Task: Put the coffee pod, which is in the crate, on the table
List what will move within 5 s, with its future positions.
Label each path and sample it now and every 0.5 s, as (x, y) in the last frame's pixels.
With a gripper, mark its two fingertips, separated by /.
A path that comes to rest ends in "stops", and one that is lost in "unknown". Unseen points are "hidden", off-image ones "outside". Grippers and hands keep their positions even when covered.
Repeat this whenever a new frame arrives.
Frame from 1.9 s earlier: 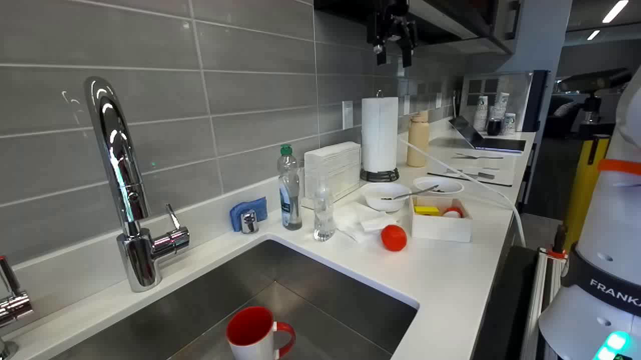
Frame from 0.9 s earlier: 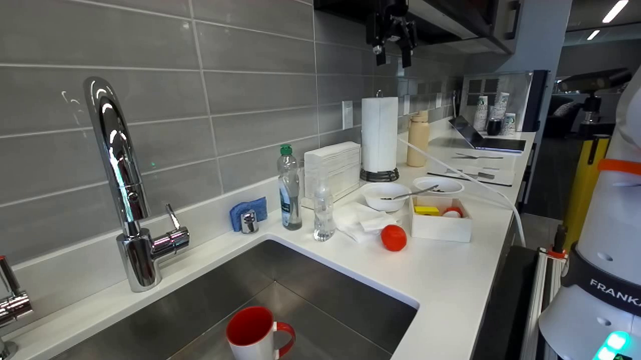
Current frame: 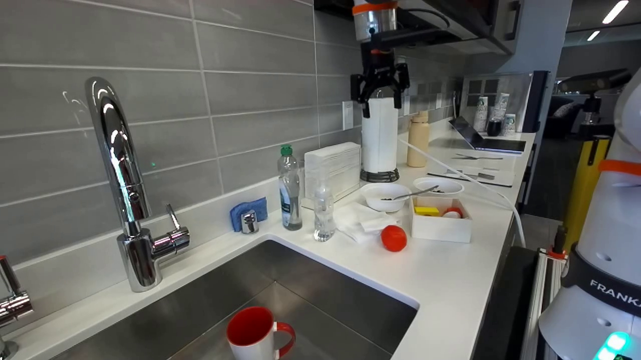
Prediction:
gripper: (397, 107)/(368, 116) (433, 138)/(403, 151) (454, 168)/(423, 184) (463, 184)/(432, 201) (460, 196)/(430, 213) (462, 204)/(436, 219) (464, 210)/(440, 223) (464, 209)/(442, 221) (460, 209)/(443, 218) (456, 211)/(438, 220) (455, 210)/(438, 219)

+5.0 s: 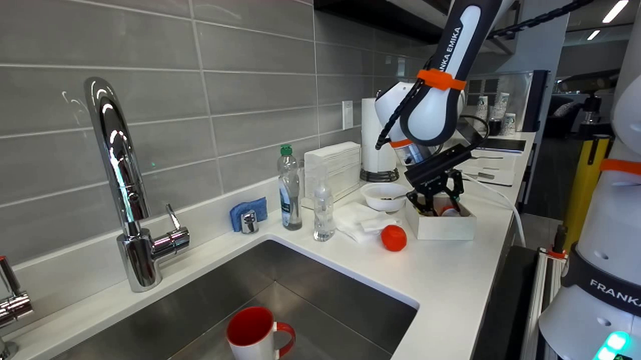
white coffee pod: (450, 214) (444, 212) (442, 210) (441, 208) (440, 199) (445, 191) (440, 202) (435, 214) (428, 223) (422, 233) (414, 245)
gripper: (455, 210)/(438, 219) (450, 210)/(432, 219) (449, 211)/(433, 219) (449, 209)/(433, 216) (445, 195)/(428, 200) (450, 186)/(433, 191) (443, 181)/(429, 190) (427, 203)/(420, 218) (419, 217)/(418, 233) (411, 226)/(413, 242) (412, 242)/(416, 257)

